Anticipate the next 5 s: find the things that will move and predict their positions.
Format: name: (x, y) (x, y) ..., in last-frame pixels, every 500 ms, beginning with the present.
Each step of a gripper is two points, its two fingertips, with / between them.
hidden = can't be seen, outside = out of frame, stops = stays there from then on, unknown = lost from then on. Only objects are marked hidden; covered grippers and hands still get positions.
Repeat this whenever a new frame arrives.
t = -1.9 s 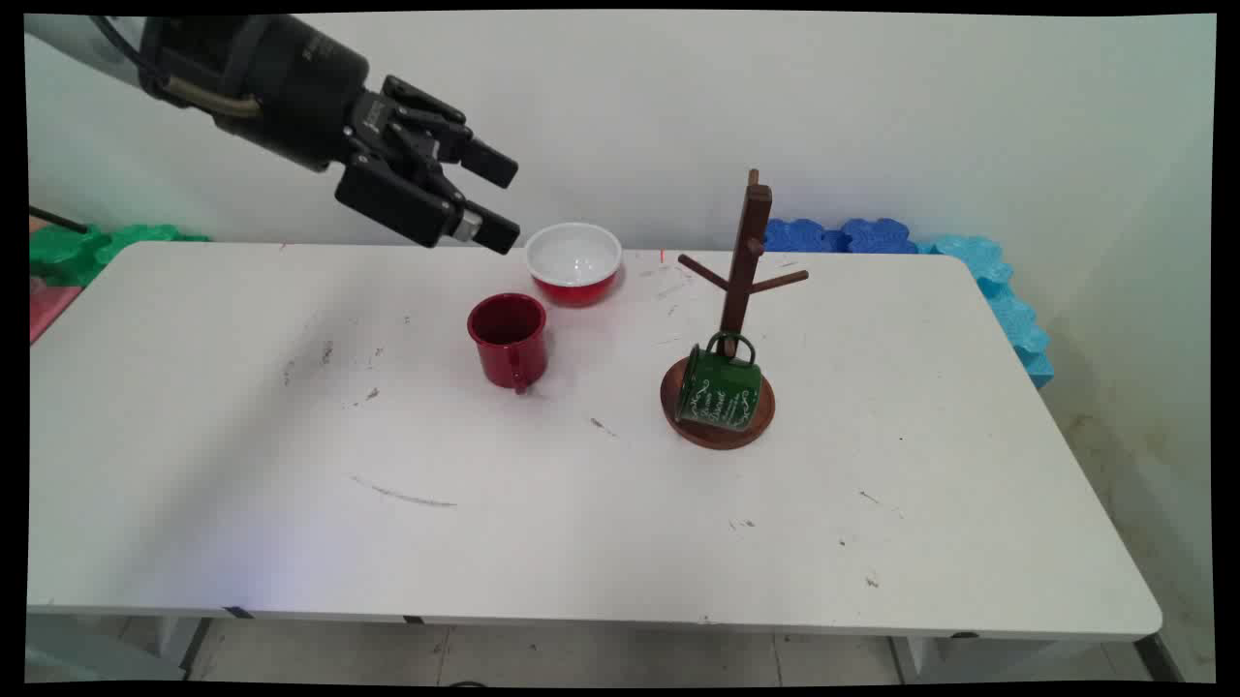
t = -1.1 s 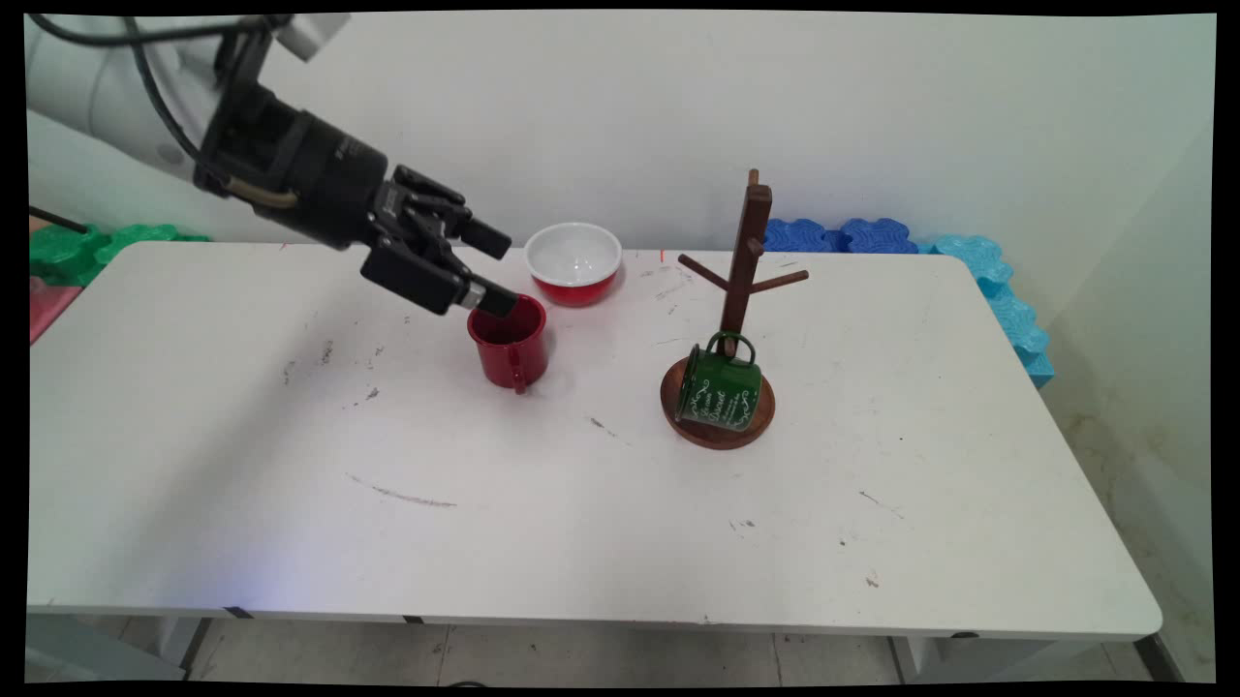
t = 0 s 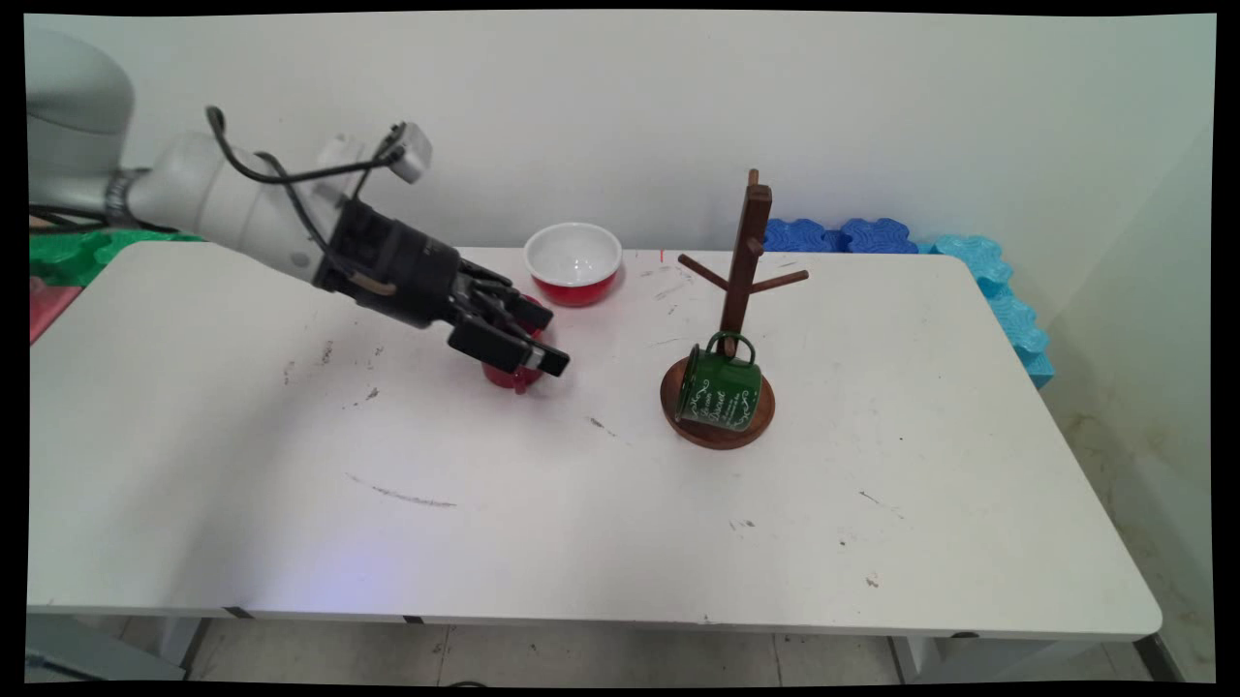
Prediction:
black robot gripper: (564, 366)/(548, 319) (609, 384)/(589, 344) (647, 397)/(624, 360) (676, 404)/(651, 367) (692, 411)/(669, 372) (700, 412)/(679, 375) (710, 409)/(690, 378) (714, 398)/(700, 378) (714, 391)/(707, 378) stops

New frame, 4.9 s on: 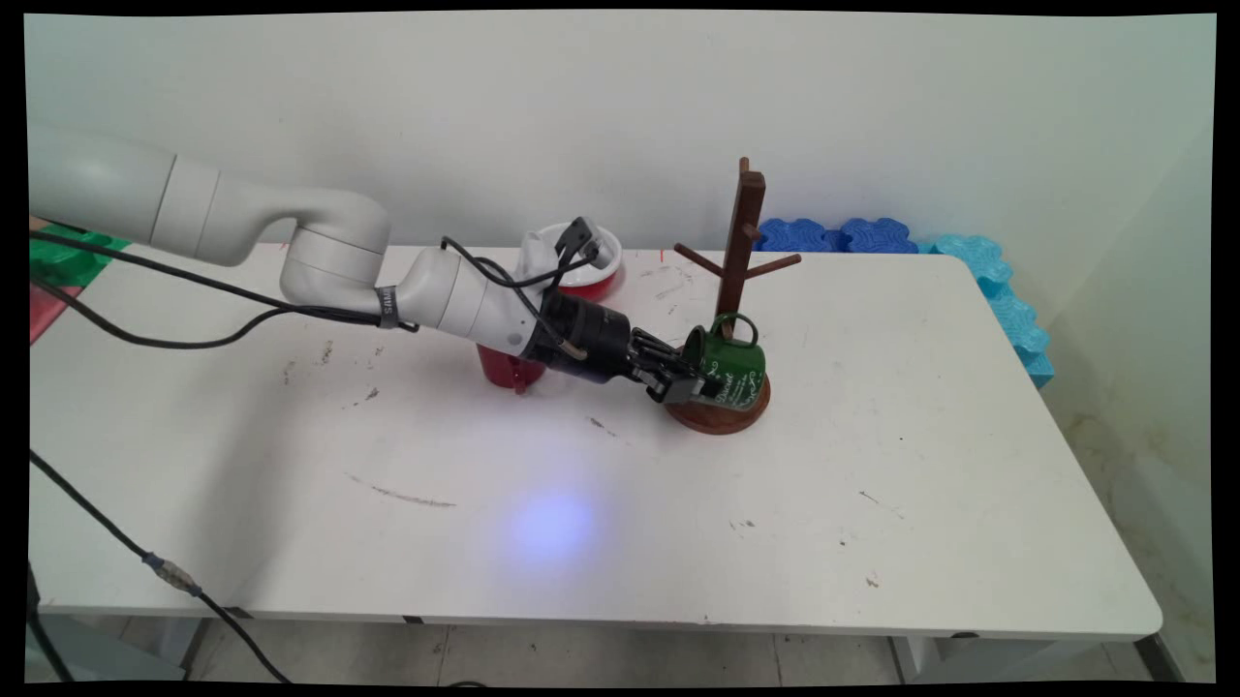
green mug with white pattern: (725, 370) (728, 368) (726, 373) (724, 379) (715, 382) (688, 377) (660, 372) (632, 372) (604, 372) (576, 372) (565, 380)
black robot gripper: (721, 387)/(713, 374) (724, 387)/(717, 374) (721, 393)/(713, 379) (716, 400)/(710, 385) (706, 404)/(700, 388) (678, 401)/(674, 384) (651, 397)/(649, 380) (619, 397)/(619, 379) (586, 397)/(588, 379) (555, 397)/(559, 379) (547, 405)/(551, 388)

